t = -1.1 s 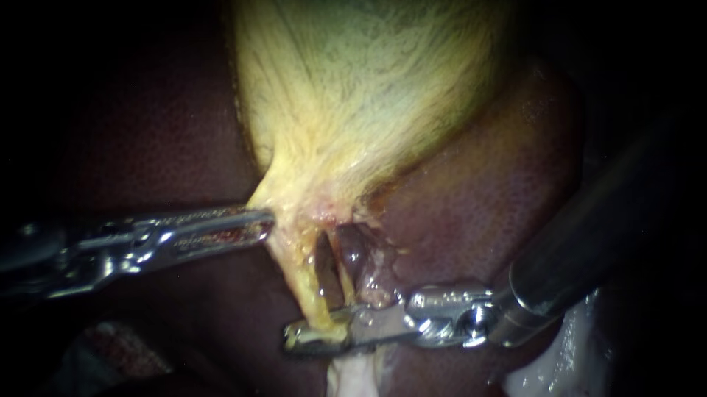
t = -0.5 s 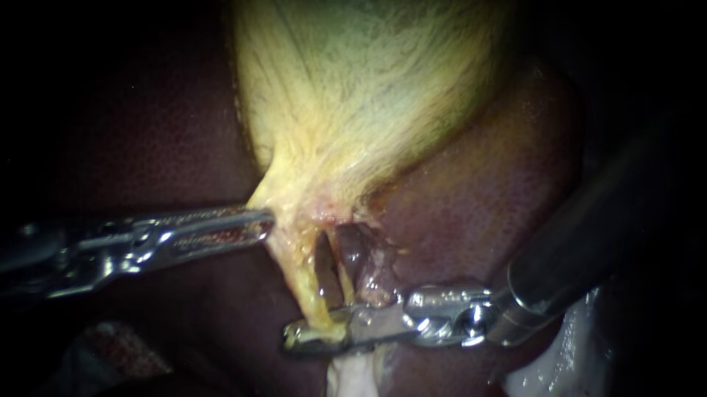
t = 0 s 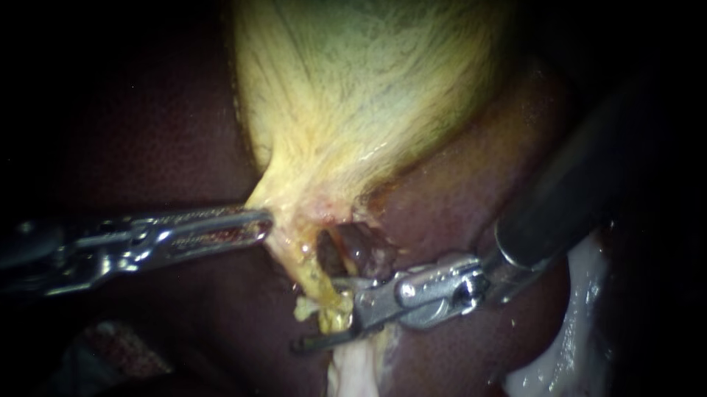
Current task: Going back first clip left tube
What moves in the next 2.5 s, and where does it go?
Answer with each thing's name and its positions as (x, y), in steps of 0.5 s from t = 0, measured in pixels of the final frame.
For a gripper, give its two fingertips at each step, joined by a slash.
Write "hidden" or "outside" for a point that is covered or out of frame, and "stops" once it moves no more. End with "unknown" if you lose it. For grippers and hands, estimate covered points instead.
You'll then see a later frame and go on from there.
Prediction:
left gripper: (271, 216)/(268, 232) (269, 213)/(267, 229) (268, 211)/(266, 226) (267, 209)/(266, 224) (272, 210)/(270, 225) (296, 206)/(294, 219)
right gripper: (306, 288)/(293, 347) (340, 271)/(333, 336) (373, 255)/(374, 324) (401, 240)/(408, 313) (408, 234)/(415, 308) (415, 227)/(423, 301)

